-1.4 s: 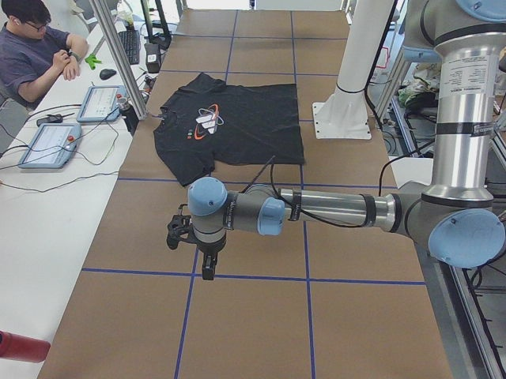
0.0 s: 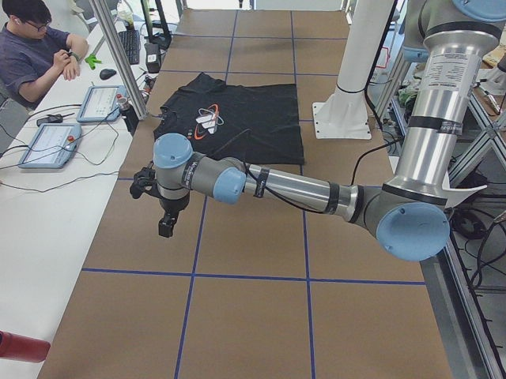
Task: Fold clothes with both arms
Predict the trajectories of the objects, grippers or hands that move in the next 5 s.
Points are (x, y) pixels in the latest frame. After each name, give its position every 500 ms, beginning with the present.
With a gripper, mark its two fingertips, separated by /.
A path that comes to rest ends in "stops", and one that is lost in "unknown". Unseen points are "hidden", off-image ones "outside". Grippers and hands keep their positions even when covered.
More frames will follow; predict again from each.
robot's left gripper: (170, 234)/(182, 210) (155, 214)/(166, 191) (143, 196)/(156, 174) (143, 193)/(156, 172) (144, 196)/(156, 175) (144, 195)/(155, 173) (144, 192)/(155, 171) stops
robot's right gripper: (243, 6)/outside (230, 17)/(231, 10) (220, 31)/(218, 25) (212, 40)/(210, 34) (208, 50)/(206, 43) (203, 63)/(202, 57) (203, 69)/(202, 62) (204, 72)/(202, 66) (205, 75)/(204, 69) stops

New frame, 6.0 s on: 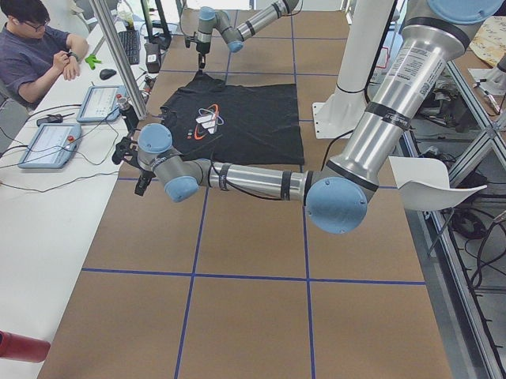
robot's left gripper: (143, 190)/(154, 168) (143, 190)/(154, 168) (143, 191)/(154, 169) (144, 192)/(154, 170) (144, 191)/(155, 169) (144, 191)/(155, 170) (144, 191)/(155, 170) (144, 191)/(155, 170) (145, 188)/(156, 167) (161, 181)/(168, 161) (178, 183)/(183, 164)
robot's right gripper: (202, 73)/(202, 72) (201, 75)/(201, 75) (199, 85)/(199, 85) (195, 94)/(195, 94) (194, 100)/(194, 100) (192, 100)/(191, 99) (191, 101)/(191, 101) (191, 103)/(190, 99) (188, 100)/(188, 91) (188, 85)/(189, 78) (190, 80)/(192, 73)

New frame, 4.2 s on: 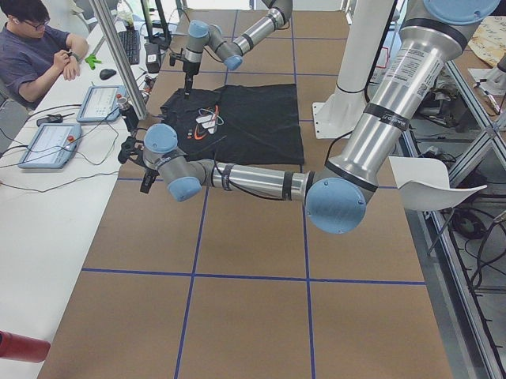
robot's left gripper: (151, 185)/(160, 164) (169, 181)/(175, 161) (182, 185)/(186, 167) (182, 188)/(186, 172) (181, 188)/(184, 175) stops
robot's right gripper: (187, 95)/(188, 87) (189, 82)/(191, 74) stops

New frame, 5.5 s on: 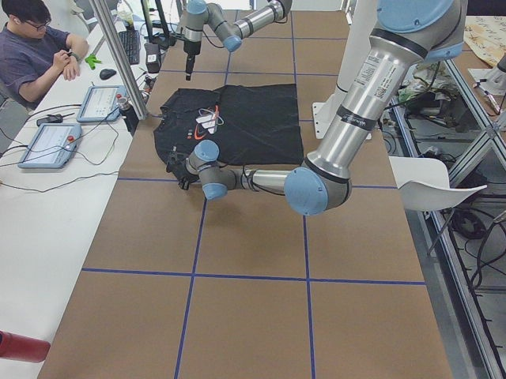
robot's left gripper: (182, 184)/(183, 178) (182, 180)/(182, 180) (182, 172)/(182, 172) (187, 156)/(188, 156) (188, 136)/(188, 135) (189, 123)/(189, 123) (186, 118)/(186, 118) (184, 115)/(184, 114) (185, 116)/(184, 111) (190, 117)/(187, 99) (204, 122)/(201, 103)
robot's right gripper: (189, 79)/(191, 72) (189, 79)/(191, 72) (189, 79)/(191, 72) (190, 79)/(192, 72) (190, 77)/(192, 71) (190, 72)/(192, 65) (191, 71)/(193, 65) (191, 71)/(193, 65) (192, 72)/(194, 65) (193, 72)/(195, 66) (206, 69)/(208, 64)

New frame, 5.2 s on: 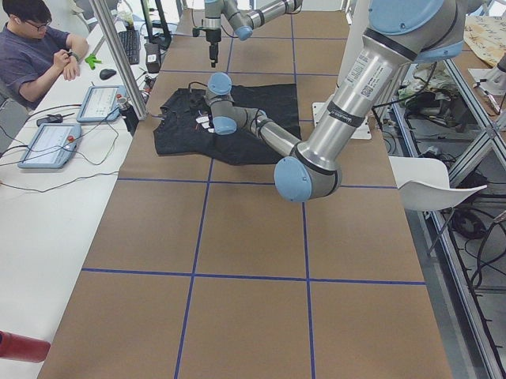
robot's left gripper: (210, 124)/(207, 105) (228, 135)/(226, 116) stops
robot's right gripper: (214, 67)/(216, 62) (235, 61)/(237, 58) (260, 73)/(262, 69) (280, 79)/(281, 74) (291, 83)/(290, 77) (295, 86)/(294, 80) (297, 87)/(297, 82) stops

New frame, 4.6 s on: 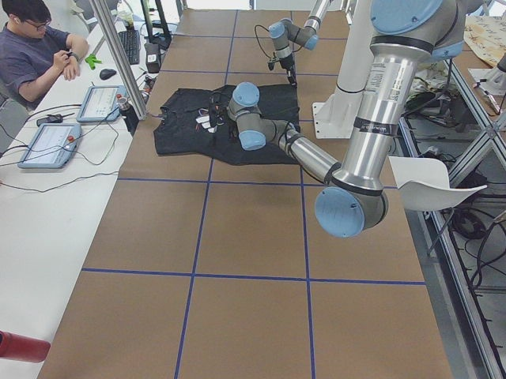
robot's left gripper: (230, 138)/(228, 118) (229, 138)/(228, 118) (232, 144)/(230, 124) (251, 158)/(248, 139) (279, 162)/(276, 143) (295, 160)/(291, 143) (302, 161)/(297, 144) (305, 162)/(301, 147) (306, 163)/(302, 147) stops
robot's right gripper: (297, 87)/(297, 84) (296, 85)/(296, 85) (295, 82)/(295, 82) (293, 81)/(293, 80) (291, 78)/(291, 78) stops

